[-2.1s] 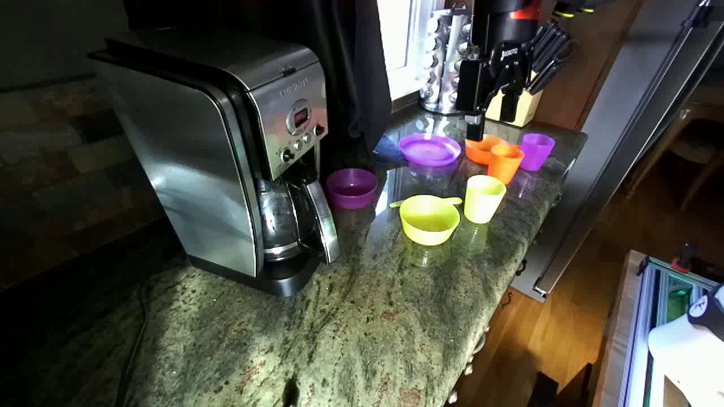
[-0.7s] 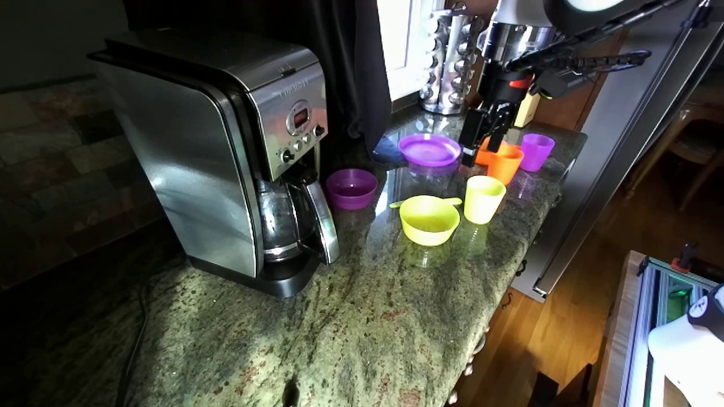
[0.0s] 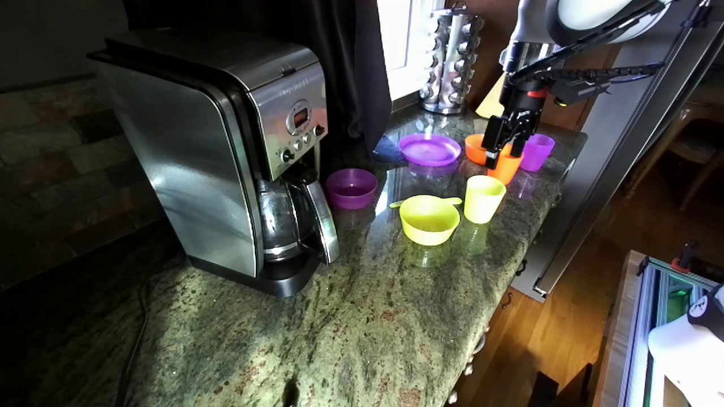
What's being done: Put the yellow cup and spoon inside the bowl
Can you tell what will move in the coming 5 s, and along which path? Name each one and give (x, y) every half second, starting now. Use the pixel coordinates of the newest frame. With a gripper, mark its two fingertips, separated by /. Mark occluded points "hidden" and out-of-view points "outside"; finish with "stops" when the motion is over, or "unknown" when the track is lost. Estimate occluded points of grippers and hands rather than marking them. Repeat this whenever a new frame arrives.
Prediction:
yellow cup: (484, 199) (484, 199) (484, 199) (488, 199) (477, 187) (467, 176) (454, 189) (443, 201) (438, 210) stops
gripper: (514, 157)/(491, 168) (517, 172)/(495, 184) (508, 187)/(496, 194) (498, 190)/(496, 190) (489, 179)/(487, 179) (475, 160)/(474, 161) (457, 170)/(456, 171) (451, 190)/(450, 191) (445, 196)/(442, 199) (447, 175)/(431, 188) (461, 150)/(431, 158)

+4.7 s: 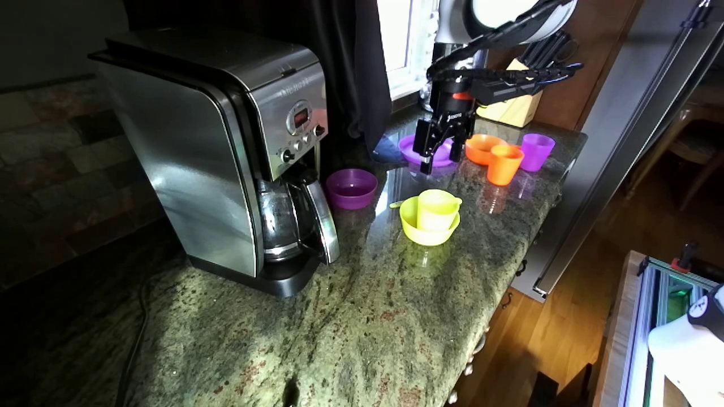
yellow plastic spoon: (428, 202) (428, 202) (428, 202) (428, 202) (428, 202) (428, 202) (428, 202) (428, 202) (428, 201) (430, 198) (432, 188)
gripper: (453, 160)/(427, 172) (464, 142)/(438, 152) (468, 132)/(451, 147) (468, 138)/(456, 157) (461, 148)/(459, 169) (448, 164)/(453, 186) (438, 179)/(446, 200) (437, 186)/(444, 205) (437, 194)/(442, 208) (443, 195)/(444, 199) (447, 188)/(449, 192)

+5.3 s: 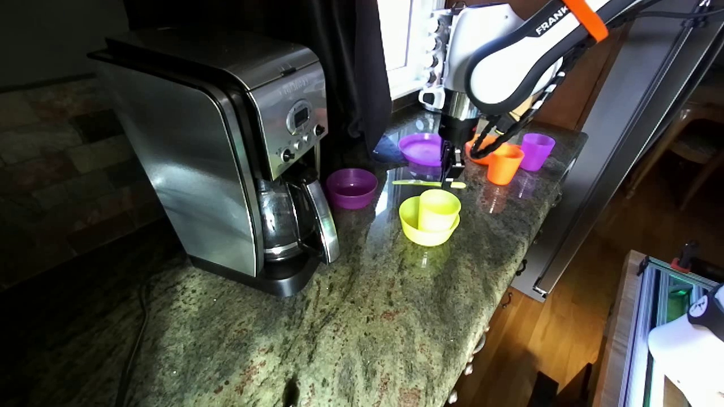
yellow plastic spoon: (431, 183) (424, 186) (428, 194) stops
gripper: (444, 183)/(446, 187) (438, 185)/(440, 190) (441, 193)/(442, 198) (443, 197)/(444, 202) (444, 198)/(446, 203) (445, 198)/(446, 203) (444, 197)/(446, 202) (444, 194)/(446, 201) (443, 190)/(447, 203) (445, 189)/(446, 194) (444, 171)/(448, 187)

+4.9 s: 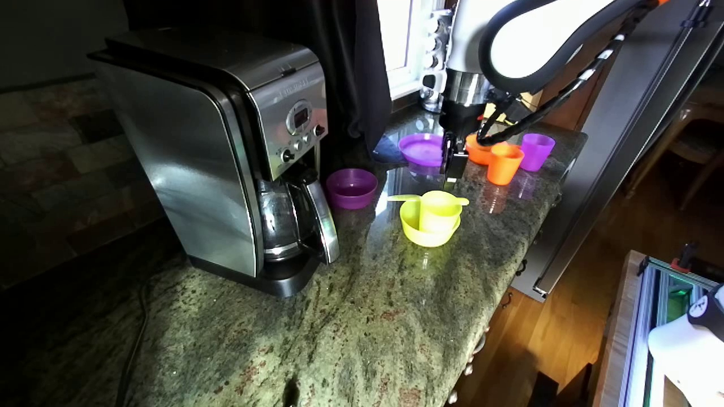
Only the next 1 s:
gripper: (444, 173)/(448, 189) (452, 157)/(455, 179) (470, 152)/(470, 174)

